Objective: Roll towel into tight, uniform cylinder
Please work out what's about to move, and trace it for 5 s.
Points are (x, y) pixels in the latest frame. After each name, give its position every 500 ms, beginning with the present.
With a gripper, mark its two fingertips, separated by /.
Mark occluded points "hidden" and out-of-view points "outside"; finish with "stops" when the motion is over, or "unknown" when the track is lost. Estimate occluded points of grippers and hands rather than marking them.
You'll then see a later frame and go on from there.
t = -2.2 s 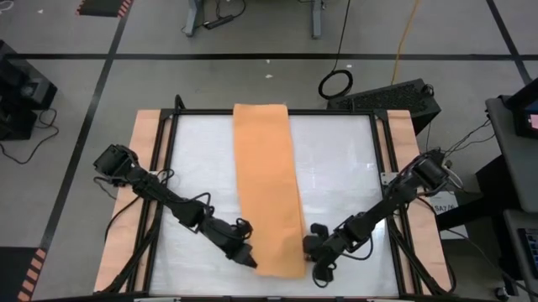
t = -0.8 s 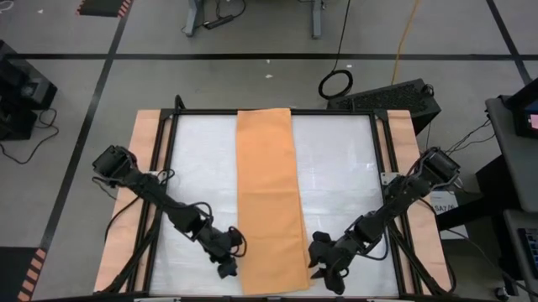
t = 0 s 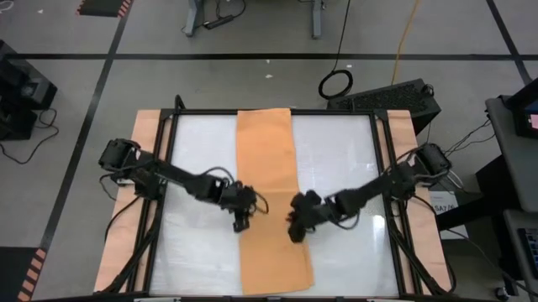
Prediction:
orange folded towel: (270, 204) (269, 195) (269, 188) stops
robot's left gripper: (251, 208)/(252, 215) (244, 171)/(246, 174) (246, 174)/(247, 177) (239, 177)/(241, 180) (240, 211)/(241, 214) (235, 224)/(236, 228) (235, 227)/(236, 230) (233, 226)/(234, 230) (233, 226)/(234, 230) (231, 229)/(232, 233) (237, 235)/(237, 238)
robot's right gripper: (286, 220)/(288, 216) (283, 195)/(283, 195) (285, 218)/(285, 218) (305, 249)/(305, 245) (309, 266)/(307, 254) (304, 276)/(302, 268) (302, 271)/(300, 265) (299, 266)/(299, 266) (298, 271)/(298, 270) (308, 263)/(308, 263) (312, 258)/(312, 257)

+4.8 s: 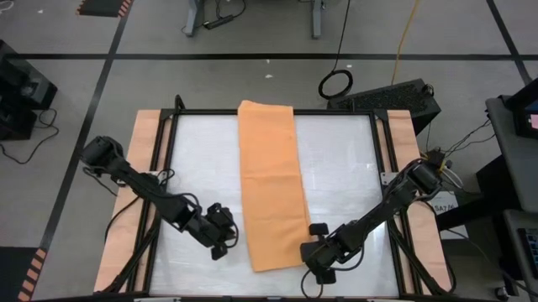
robot's left gripper: (235, 234)/(235, 237) (236, 235)/(237, 239) (242, 241)/(242, 245) (243, 243)/(243, 246) (245, 244)/(245, 248) (242, 243)/(242, 247) (241, 244)/(241, 248) (238, 253)/(238, 256) (246, 258)/(245, 263) (255, 237)/(256, 240) (245, 232)/(248, 231)
robot's right gripper: (312, 257)/(312, 257) (317, 263)/(316, 257) (317, 268)/(316, 263) (315, 265)/(314, 261) (313, 260)/(313, 260) (318, 260)/(318, 260) (320, 259)/(319, 255) (325, 260)/(324, 252) (332, 254)/(331, 248) (338, 225)/(338, 219) (337, 219)/(337, 213)

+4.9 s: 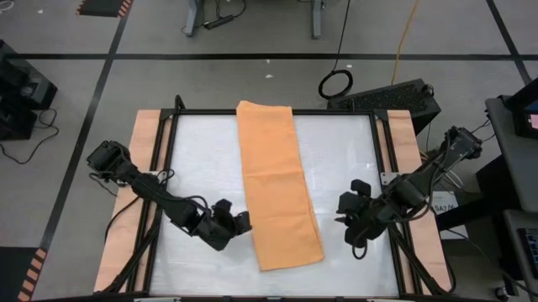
robot's left gripper: (250, 228)/(252, 227) (243, 237)/(251, 235) (260, 240)/(268, 237) (280, 229)/(286, 231) (268, 232)/(270, 239) (258, 234)/(259, 242) (255, 231)/(257, 240) (253, 231)/(255, 240) (253, 230)/(255, 239) (251, 227)/(255, 236) (260, 221)/(263, 231)
robot's right gripper: (337, 219)/(338, 213) (336, 218)/(337, 212) (336, 213)/(337, 208) (329, 231)/(333, 228) (318, 251)/(329, 248) (317, 257)/(327, 255) (317, 256)/(324, 255) (318, 257)/(324, 256) (319, 256)/(323, 255) (310, 258)/(310, 258) (302, 254)/(302, 254)

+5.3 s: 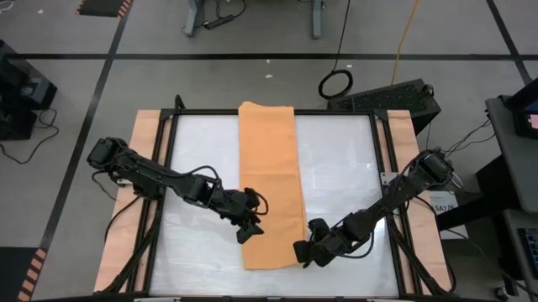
robot's left gripper: (260, 222)/(263, 233) (267, 231)/(271, 242) (280, 244)/(284, 259) (283, 245)/(289, 259) (286, 240)/(291, 254) (285, 240)/(289, 251) (289, 243)/(290, 248) (289, 246)/(289, 247) (289, 245)/(290, 246) stops
robot's right gripper: (307, 255)/(307, 255) (305, 251)/(305, 251) (294, 247)/(294, 247) (289, 244)/(289, 244) (289, 244)/(289, 244) (289, 244)/(289, 244) (289, 243)/(289, 243) (291, 242)/(291, 241) (318, 246)/(318, 237) (317, 268)/(313, 260) (315, 264)/(311, 257)

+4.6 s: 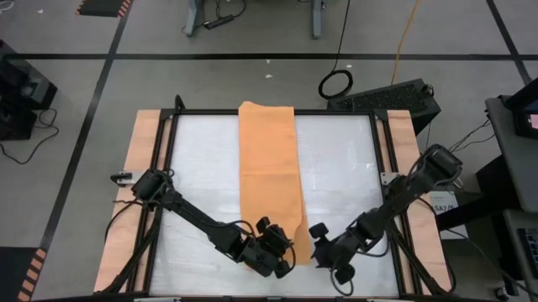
robot's left gripper: (293, 242)/(293, 243) (293, 243)/(293, 244) (293, 243)/(293, 244) (293, 244)/(294, 244) (296, 248)/(296, 249) (293, 250)/(294, 250) (293, 253)/(293, 254) (291, 251)/(294, 259) (286, 250)/(289, 257) (289, 251)/(292, 258) (290, 252)/(293, 260)
robot's right gripper: (317, 267)/(312, 260) (315, 264)/(311, 257) (313, 262)/(309, 255) (311, 263)/(310, 263) (299, 257)/(299, 257) (295, 255)/(295, 254) (293, 252)/(293, 252) (293, 250)/(292, 249) (294, 253)/(294, 253) (293, 256)/(293, 256) (291, 257)/(291, 257)

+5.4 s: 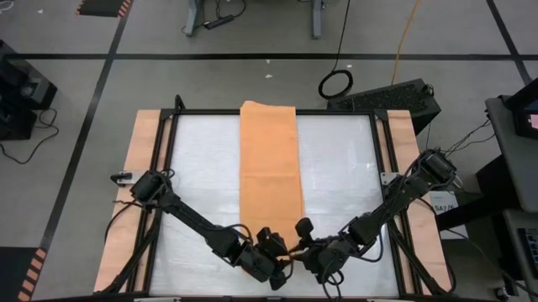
robot's left gripper: (291, 253)/(294, 261) (281, 268)/(284, 275) (247, 257)/(250, 265) (238, 272)/(240, 280) (240, 267)/(237, 274) (245, 266)/(237, 278) (246, 260)/(236, 270) (249, 266)/(241, 273) (248, 268)/(245, 272) (251, 267)/(247, 273) (236, 255)/(228, 267)
robot's right gripper: (291, 256)/(289, 252) (297, 255)/(295, 248) (314, 266)/(313, 262) (312, 263)/(312, 263) (316, 272)/(312, 264) (314, 266)/(308, 258) (312, 265)/(304, 259) (308, 267)/(302, 262) (301, 262)/(301, 261) (303, 265)/(303, 265) (303, 266)/(303, 266)

